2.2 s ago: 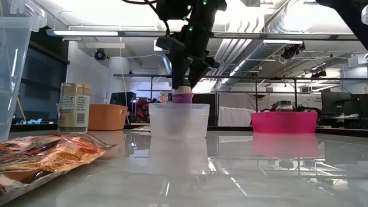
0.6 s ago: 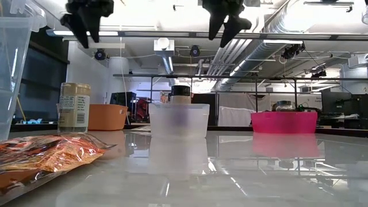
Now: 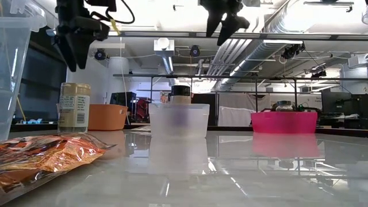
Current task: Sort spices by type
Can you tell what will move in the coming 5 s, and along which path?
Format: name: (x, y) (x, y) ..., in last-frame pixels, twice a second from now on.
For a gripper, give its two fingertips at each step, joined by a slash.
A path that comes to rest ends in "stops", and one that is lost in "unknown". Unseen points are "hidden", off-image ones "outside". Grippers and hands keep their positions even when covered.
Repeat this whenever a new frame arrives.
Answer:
spice jar with gold lid: (74, 110) (74, 110) (74, 110) (74, 110) (69, 117) (70, 119) (72, 121) (74, 121) (76, 121) (89, 101) (109, 70)
robot's left gripper: (74, 71)/(82, 68) (85, 71)/(90, 65) (85, 71)/(92, 67) (81, 84)/(86, 82) (75, 94)/(77, 91) (76, 92)/(72, 88) (91, 91)/(65, 90) (90, 106)/(62, 107) (89, 115)/(58, 116) (80, 123)/(58, 124) (120, 65)/(112, 62)
robot's right gripper: (209, 38)/(219, 46) (205, 36)/(216, 45) (204, 36)/(215, 44) (202, 35)/(214, 44) (202, 36)/(213, 44) (201, 35)/(213, 44) (201, 36)/(213, 44) (198, 35)/(209, 42) (198, 35)/(209, 42) (197, 34)/(209, 42) (185, 26)/(196, 36)

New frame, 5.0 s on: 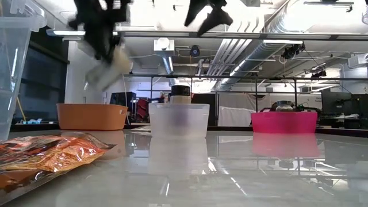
spice jar with gold lid: (109, 70) (121, 40) (134, 29) (140, 30) (146, 25) (152, 25) (153, 27) (156, 31) (147, 22) (124, 1) hidden
robot's left gripper: (120, 65)/(112, 62) (121, 12)/(116, 1) (147, 26)/(140, 21) (149, 22)/(143, 18) (155, 16)/(148, 12) (162, 15)/(156, 12) (161, 16)/(155, 13) (159, 20)/(153, 18) (127, 20)/(122, 14) outside outside
robot's right gripper: (185, 26)/(196, 36) outside outside/(164, 8) (153, 3)/(166, 19) outside/(161, 14) (151, 4)/(163, 17) (153, 7)/(162, 16) (156, 12)/(164, 19) (163, 15)/(171, 21) outside outside

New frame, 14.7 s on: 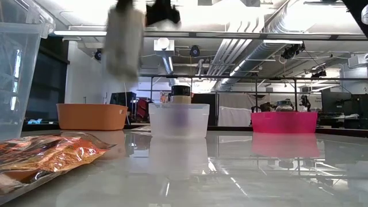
spice jar with gold lid: (124, 45) (145, 92) (141, 103) (141, 103) (142, 103) (143, 103) (144, 103) (144, 103) (144, 103) (144, 103) (136, 101)
robot's left gripper: outside outside outside (119, 9)/outside (138, 68)/(150, 43) (140, 88)/(156, 68) (142, 89)/(155, 69) (152, 67)/(161, 45) (148, 80)/(159, 62) (146, 97)/(155, 85) (141, 98)/(144, 92)
robot's right gripper: (120, 9)/(135, 31) (135, 58)/(154, 77) (123, 50)/(148, 75) outside outside outside stops

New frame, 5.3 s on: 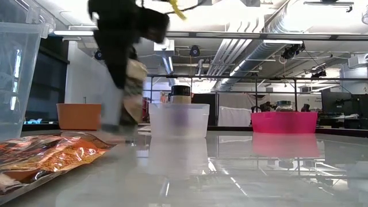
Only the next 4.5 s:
spice jar with gold lid: (123, 98) (68, 7) hidden hidden hidden hidden hidden hidden hidden hidden
robot's left gripper: (123, 91)/(121, 85) outside outside outside outside outside outside outside outside outside

